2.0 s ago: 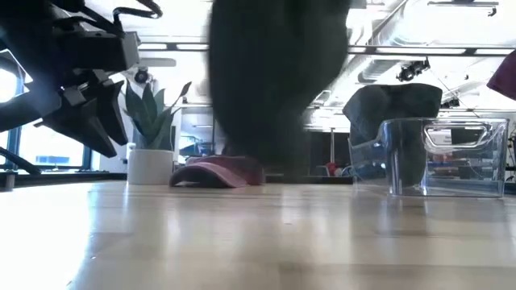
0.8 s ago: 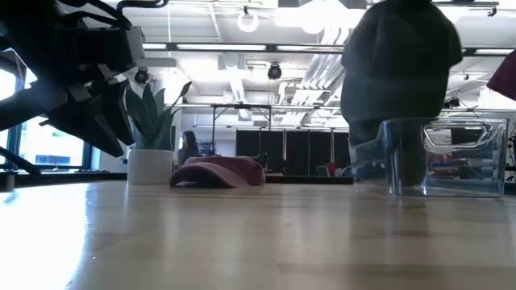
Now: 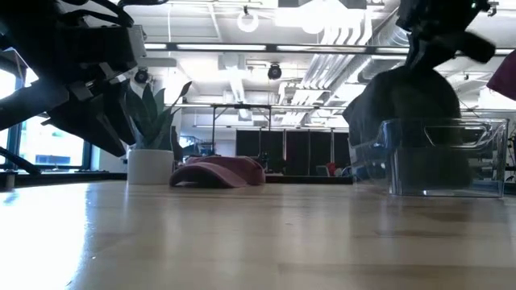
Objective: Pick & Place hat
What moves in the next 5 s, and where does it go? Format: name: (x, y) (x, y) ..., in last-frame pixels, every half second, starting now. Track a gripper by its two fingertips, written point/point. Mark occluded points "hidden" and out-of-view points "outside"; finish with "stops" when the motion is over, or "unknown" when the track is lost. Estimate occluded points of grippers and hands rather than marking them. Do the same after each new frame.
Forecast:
dark green cap: (407, 127) (398, 135) stops
maroon cap: (219, 172) (219, 172) (219, 172) (219, 172) (219, 172) (219, 172) (219, 172) (219, 170) (226, 155) (199, 111) (205, 152)
robot's left gripper: (134, 142)/(125, 152) (136, 141)/(127, 151) (141, 141)/(132, 150) (151, 135)/(145, 144) (163, 146)/(160, 154) (194, 161)/(189, 173) (206, 155)/(202, 172) (203, 160)/(201, 174) (223, 136)/(223, 136) outside (169, 101)/(169, 101)
robot's right gripper: (405, 80)/(404, 79) (396, 95)/(394, 91) (377, 69)/(376, 56) (401, 89)/(394, 90) (387, 108)/(388, 106) (356, 34)/(354, 36) (357, 21)/(355, 23) (358, 21)/(356, 22) (361, 20)/(359, 21) stops

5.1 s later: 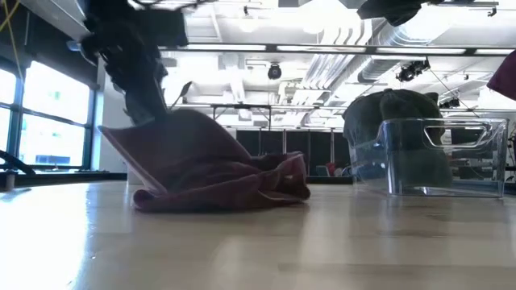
maroon cap: (208, 165) (214, 167) (208, 165) (208, 166) (220, 144) (235, 102) (256, 90) (176, 139) (199, 150) (208, 157) (213, 167)
robot's left gripper: (167, 120)/(167, 120) (179, 122)/(177, 124) (177, 81)/(173, 84) (170, 110)/(162, 114) (215, 130)/(212, 129) (229, 189)/(229, 188) (187, 154)/(187, 154) (117, 95)/(117, 95) (84, 98)/(84, 98) (94, 91)/(94, 91) (128, 69)/(128, 69)
robot's right gripper: (360, 14)/(358, 16) (337, 8)/(326, 15) (285, 77)/(264, 76) (284, 164)/(265, 156) (273, 90)/(270, 90) outside outside (187, 66)/(186, 67) (194, 113)/(194, 109) (222, 85)/(225, 79) (237, 150)/(234, 146)

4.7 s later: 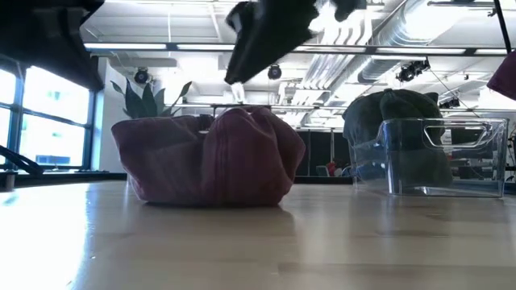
maroon cap: (209, 158) (216, 173) (216, 173) (217, 175) (216, 175) (206, 156) (205, 155) (203, 147) (238, 118) (228, 137) (204, 158)
robot's left gripper: (99, 87)/(99, 87) (152, 70)/(152, 70) (175, 108)/(175, 108) (199, 155)/(180, 172) (175, 190)/(158, 202) (156, 123)/(155, 124) (156, 125)/(156, 125) (163, 102)/(163, 102) (154, 97)/(151, 97) (209, 81)/(178, 90) (234, 96)/(212, 117)
robot's right gripper: (235, 83)/(228, 82) (218, 153)/(219, 151) (261, 96)/(261, 96) (314, 65)/(314, 65) (313, 63)/(312, 63) (310, 128)/(290, 121) (271, 203)/(253, 167) (262, 201)/(253, 183) (304, 96)/(299, 97) (320, 97)/(317, 98) (280, 133)/(279, 133)

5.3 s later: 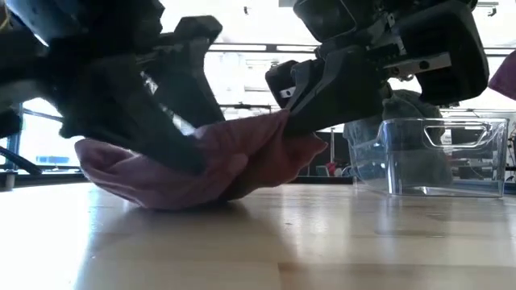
maroon cap: (200, 163) (202, 172) (197, 172) (195, 174) (194, 175) (193, 176) (192, 176) (223, 176) (257, 177) (263, 182) (244, 169)
robot's left gripper: (228, 141)/(203, 166) (166, 192)/(151, 201) (188, 99)/(182, 101) (223, 123)/(222, 123) (235, 226)/(235, 227) (184, 104)/(183, 104) (67, 107)/(67, 108) (85, 110)/(79, 112) (216, 110)/(185, 137) (229, 171)/(218, 181) (232, 110)/(231, 110)
robot's right gripper: (278, 134)/(274, 134) (295, 111)/(279, 114) (314, 134)/(293, 127) (321, 166)/(301, 159) (310, 108)/(292, 106) (312, 67)/(288, 70) (220, 125)/(219, 125) (294, 136)/(294, 136) (279, 194)/(279, 194) (282, 204)/(282, 204) (285, 205)/(285, 205)

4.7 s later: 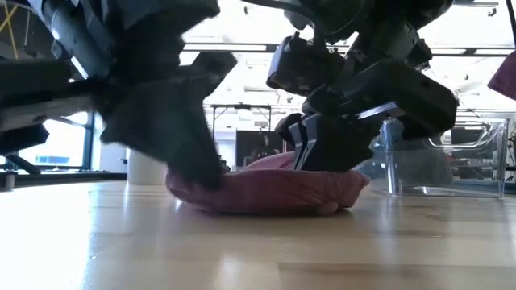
maroon cap: (264, 184) (230, 159) (224, 154) (223, 150) (243, 153) (272, 149) (278, 132) (289, 81) (267, 92) (257, 97) (238, 87)
robot's left gripper: (216, 181)/(214, 182) (226, 106)/(225, 106) (225, 109)/(225, 109) (245, 89)/(245, 89) (209, 86)/(192, 102) (184, 112)/(165, 135) (178, 174)/(166, 186) (190, 162)/(189, 163) (180, 156)/(180, 156) (176, 159)/(176, 159) (165, 173)/(165, 173)
robot's right gripper: (285, 205)/(284, 205) (281, 185)/(279, 184) (325, 154)/(288, 127) (293, 186)/(284, 166) (315, 206)/(305, 198) (329, 151)/(319, 147) (378, 121)/(361, 120) (438, 73)/(412, 78) (441, 46)/(385, 64) (394, 54)/(337, 43) (372, 77)/(342, 40)

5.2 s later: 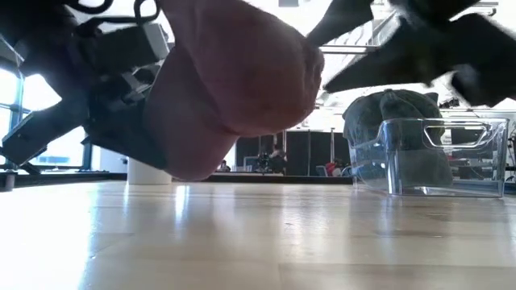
maroon cap: (227, 81) (228, 81) (228, 74) (285, 49) (342, 25) (399, 0) hidden hidden hidden hidden hidden
robot's left gripper: (167, 165)/(167, 165) (168, 164)/(168, 164) (165, 159)/(165, 159) (160, 172)/(139, 189) (143, 132)/(117, 151) (140, 134)/(119, 155) (144, 133)/(125, 153) (160, 124)/(143, 145) (169, 118)/(154, 140) (185, 130)/(176, 149) (186, 130)/(178, 147)
robot's right gripper: (330, 88)/(308, 49) (300, 76)/(293, 62) (329, 68)/(316, 59) (291, 49)/(286, 46) outside outside outside outside outside outside outside

